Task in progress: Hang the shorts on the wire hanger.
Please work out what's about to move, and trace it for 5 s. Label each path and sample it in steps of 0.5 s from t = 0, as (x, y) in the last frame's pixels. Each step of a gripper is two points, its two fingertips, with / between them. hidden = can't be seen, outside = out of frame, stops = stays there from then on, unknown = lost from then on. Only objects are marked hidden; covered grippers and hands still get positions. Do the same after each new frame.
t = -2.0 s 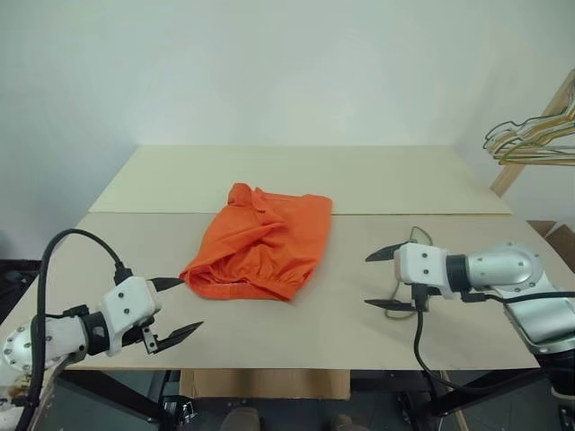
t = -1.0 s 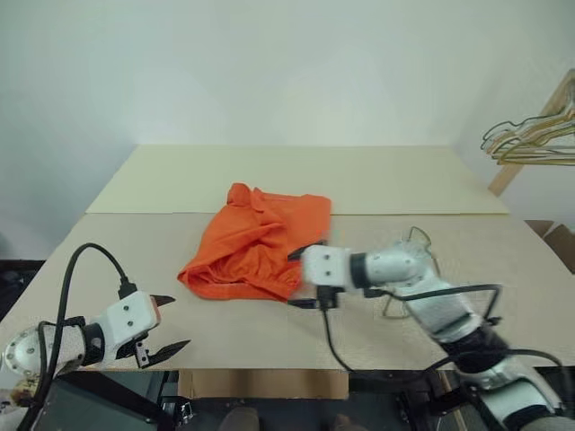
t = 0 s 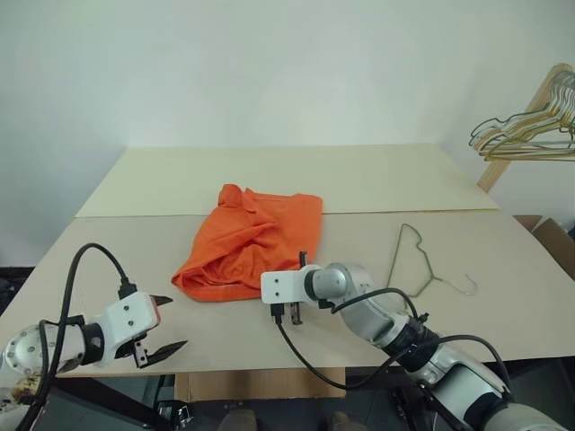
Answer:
orange shorts: (251, 245) (293, 243) (300, 244) (305, 244) (305, 244) (305, 244) (300, 244) (295, 242) (277, 253) stops
green wire hanger: (417, 270) (413, 268) (407, 266) (402, 265) (402, 265) (402, 265) (397, 262) stops
left gripper: (173, 300)/(188, 340) (171, 298)/(184, 339) (173, 298)/(185, 339) (175, 298)/(186, 339) (174, 299)/(185, 341) (181, 287)/(194, 328) (183, 292)/(195, 332) (184, 295)/(196, 336) (164, 296)/(178, 336) stops
right gripper: (278, 286)/(278, 292) (354, 265)/(354, 270) (362, 254)/(358, 265) (359, 243)/(357, 261) (305, 230)/(302, 234) (298, 237)/(296, 241) (292, 237)/(290, 241) (279, 224)/(278, 227) (239, 291)/(240, 295) (219, 291)/(228, 324) (237, 288)/(244, 320)

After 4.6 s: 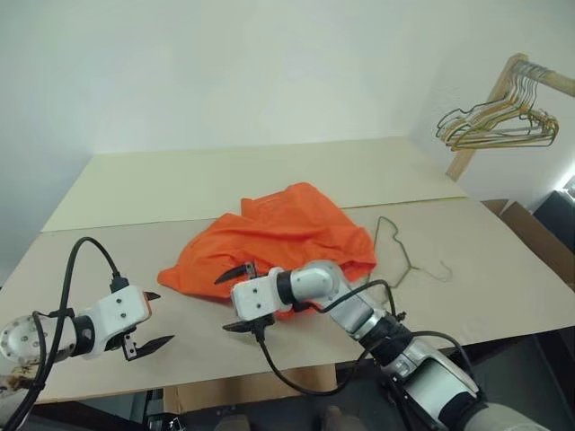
orange shorts: (277, 253) (277, 253) (277, 253) (278, 257) (279, 273) (281, 270) (278, 270) (266, 276) (262, 288) (259, 299) (256, 304)
green wire hanger: (394, 260) (396, 261) (397, 262) (396, 262) (388, 259) (391, 261) (387, 260) (378, 256) stops
left gripper: (161, 296)/(175, 335) (163, 299)/(176, 337) (165, 301)/(176, 340) (169, 303)/(178, 343) (180, 300)/(184, 341) (187, 292)/(186, 324) (185, 314)/(184, 319) (170, 347)/(171, 352) (174, 367)/(174, 373) (179, 387)/(177, 395) (165, 326)/(166, 362)
right gripper: (214, 283)/(222, 327) (243, 289)/(249, 319) (273, 295)/(276, 311) (305, 302)/(307, 306) (339, 306)/(341, 310) (333, 299)/(335, 303) (330, 296)/(333, 300) (330, 291)/(332, 295) (334, 301)/(337, 305) (339, 312)/(341, 315) (360, 259)/(356, 281)

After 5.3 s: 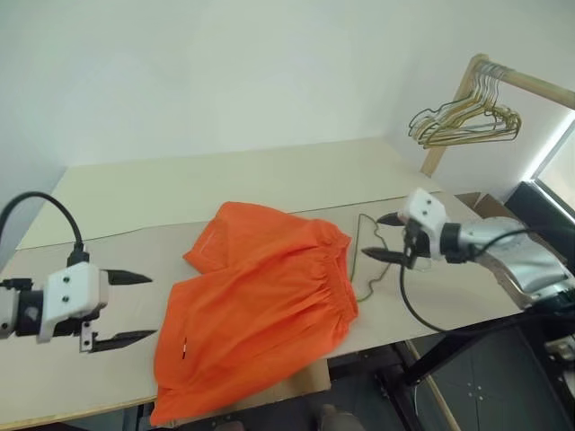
green wire hanger: (376, 255) (376, 252) (369, 250) (367, 250) (370, 251) (377, 254) (378, 255) (372, 254) (383, 210) (297, 166) (267, 162)
left gripper: (153, 280)/(157, 330) (209, 275)/(214, 322) (218, 277)/(223, 323) (222, 285)/(227, 332) (223, 289)/(228, 336) (224, 292)/(228, 338) (224, 296)/(228, 343) (226, 297)/(230, 343) (234, 233)/(258, 257) (251, 195)/(260, 197) (247, 182)/(252, 180)
right gripper: (376, 220)/(360, 251) (355, 246)/(351, 256) (355, 253)/(352, 258) (342, 257)/(339, 261) (341, 261)/(338, 265) (343, 266)/(341, 270) (352, 267)/(349, 270) (353, 270)/(351, 274) (358, 231)/(356, 234) (299, 211)/(297, 213) (279, 211)/(276, 213)

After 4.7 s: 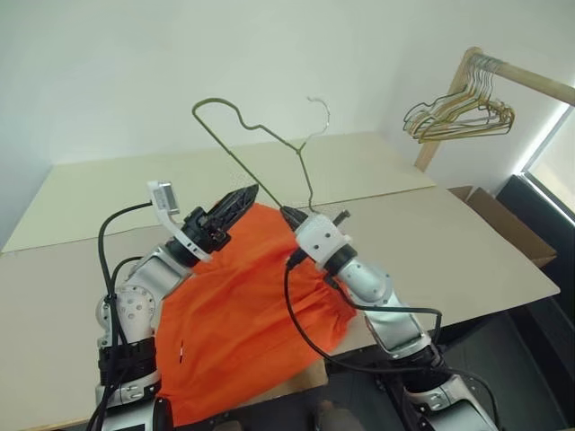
orange shorts: (250, 309) (252, 307) (254, 305) (254, 305) (254, 305) (255, 305) (260, 304) (260, 304) (259, 304) (252, 307) (237, 316)
green wire hanger: (272, 156) (264, 166) (257, 176) (252, 175) (242, 163) (239, 157) (249, 161) (289, 165) (340, 191) (420, 284) (421, 297)
left gripper: (252, 186)/(259, 184) (243, 179)/(248, 178) (238, 175)/(241, 173) (234, 172)/(236, 172) (216, 160)/(219, 163) (211, 153)/(213, 156) (216, 162)/(220, 169) (236, 205)/(244, 226) (254, 243)/(264, 277) (262, 258)/(262, 300) (263, 265)/(260, 307)
right gripper: (282, 207)/(279, 208) (277, 215)/(274, 216) (276, 219)/(270, 226) (298, 225)/(284, 247) (316, 250)/(313, 271) (291, 251)/(289, 269) (288, 251)/(287, 264) (311, 252)/(310, 260) (349, 272)/(350, 276) (434, 356)/(435, 360) (442, 366)/(442, 371)

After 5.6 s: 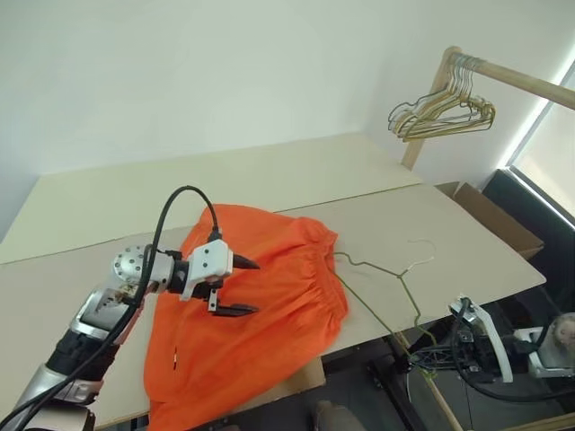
orange shorts: (243, 312) (247, 311) (248, 311) (253, 300) (259, 287) (250, 296) (244, 301) (242, 302) (242, 303) (235, 299) (227, 294)
green wire hanger: (385, 291) (368, 278) (350, 261) (335, 236) (322, 209) (293, 222) (279, 229) (275, 228) (271, 229) (267, 216) (264, 202)
left gripper: (261, 268)/(259, 310) (256, 268)/(256, 310) (255, 268)/(256, 309) (257, 237)/(263, 279) (260, 199)/(272, 242) (238, 165)/(236, 212) (244, 195)/(234, 225) (246, 210)/(237, 238) (242, 222)/(241, 231) (235, 214)/(237, 218) (230, 203)/(232, 207)
right gripper: (409, 356)/(410, 361) (394, 337)/(395, 342) (372, 314)/(373, 318) (361, 289)/(362, 293) (352, 263)/(353, 267) (334, 264)/(335, 267) (326, 265)/(327, 269) (324, 263)/(325, 267) (323, 261)/(324, 264) (345, 254)/(338, 267) (353, 251)/(339, 273)

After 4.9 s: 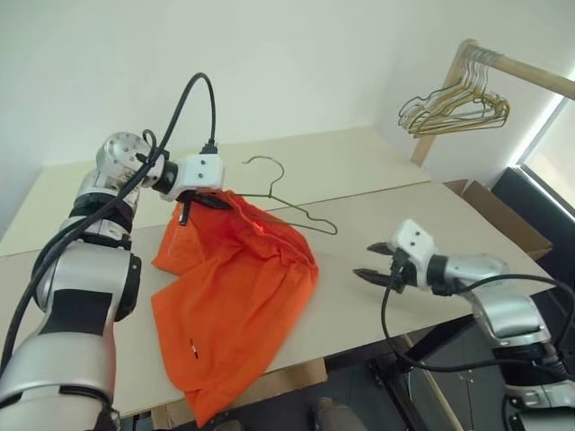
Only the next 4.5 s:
orange shorts: (229, 295) (225, 293) (224, 292) (223, 291) (230, 289) (247, 289) (248, 296) (250, 298) (255, 295) (257, 290)
green wire hanger: (264, 203) (263, 199) (261, 197) (261, 195) (252, 194) (248, 195) (240, 217) (239, 228) (243, 222) (248, 216)
left gripper: (230, 204)/(232, 207) (229, 200)/(231, 203) (228, 198)/(230, 201) (228, 197)/(230, 199) (219, 196)/(220, 200) (215, 196)/(216, 199) (204, 208)/(206, 212) (199, 214)/(201, 217) (203, 213)/(204, 216) (209, 214)/(210, 216)
right gripper: (367, 248)/(352, 270) (325, 257)/(311, 274) (310, 260)/(301, 271) (302, 263)/(301, 267) (317, 259)/(316, 262) (333, 261)/(333, 264) (330, 262)/(330, 266) (332, 262)/(332, 266) (326, 248)/(326, 251) (313, 228)/(314, 231)

